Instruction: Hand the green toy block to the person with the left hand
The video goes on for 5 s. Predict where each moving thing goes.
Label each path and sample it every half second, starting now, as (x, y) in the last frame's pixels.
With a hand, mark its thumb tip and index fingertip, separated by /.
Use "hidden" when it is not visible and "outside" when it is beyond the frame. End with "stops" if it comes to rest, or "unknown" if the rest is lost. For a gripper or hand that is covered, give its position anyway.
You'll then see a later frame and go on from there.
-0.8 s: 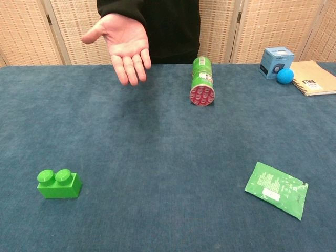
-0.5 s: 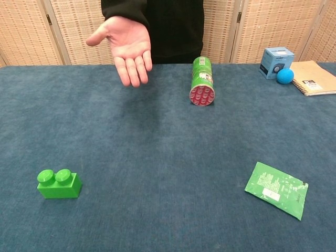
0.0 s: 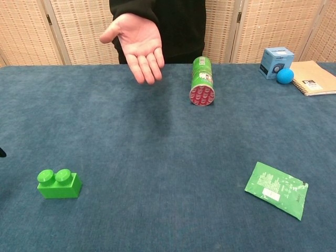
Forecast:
green toy block: (60, 184) (60, 184) (66, 185) (68, 182) (70, 174) (96, 118) (146, 59) (169, 50) (160, 51) (150, 48) (141, 46)
black and silver robot hand (left): (0, 186)/(5, 156) (26, 188)/(39, 154) (47, 198)/(58, 165) (60, 193)/(65, 167) (69, 185)/(67, 164) (96, 131)/(91, 106) (145, 72)/(143, 45) (167, 60)/(168, 38) (162, 58)/(177, 23) (114, 68)/(143, 11) outside
human hand (right): (101, 40)/(141, 82) (110, 44)/(147, 86) (111, 44)/(145, 86) (117, 50)/(144, 86) (121, 56)/(142, 87) (121, 56)/(141, 87) (121, 55)/(148, 85) (131, 57)/(166, 81) (137, 60)/(159, 75) (131, 60)/(150, 70) (118, 55)/(141, 68)

